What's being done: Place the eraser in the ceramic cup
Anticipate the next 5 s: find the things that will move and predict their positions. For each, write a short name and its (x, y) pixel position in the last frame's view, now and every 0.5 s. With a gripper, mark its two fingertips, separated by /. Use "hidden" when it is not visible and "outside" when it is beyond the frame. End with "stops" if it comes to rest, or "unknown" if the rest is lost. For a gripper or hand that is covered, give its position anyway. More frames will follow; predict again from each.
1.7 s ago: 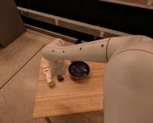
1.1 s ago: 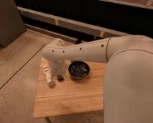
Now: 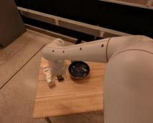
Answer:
robot's right gripper: (53, 81)/(68, 79) (53, 81)/(68, 79) (53, 81)/(68, 79) (53, 79)/(68, 77) (52, 70)/(67, 66) (52, 69)/(66, 65) (55, 65)/(68, 61) (53, 67)/(65, 64) (54, 72)/(66, 69) (55, 73)/(66, 70) (53, 72)/(63, 69)

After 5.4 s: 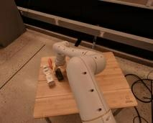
black eraser: (59, 75) (61, 75) (63, 67) (64, 59) (65, 50) (65, 44) (62, 42) (59, 44) (58, 46) (58, 47) (59, 49)
robot's right gripper: (55, 73)/(64, 71) (61, 72)/(62, 72) (61, 61)/(62, 61) (59, 46)/(60, 46) (59, 44)/(59, 43) (65, 38)/(66, 38) (59, 38)/(60, 38) (57, 39)/(58, 39) (57, 42)/(57, 41) (56, 44)/(57, 43) (57, 45)/(58, 45)

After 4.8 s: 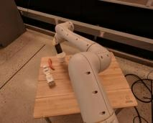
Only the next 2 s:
black eraser: (59, 49) (59, 50) (59, 50) (59, 53) (60, 56)
robot's right gripper: (57, 45)/(58, 44) (55, 46)/(59, 45) (52, 47)/(63, 44) stops

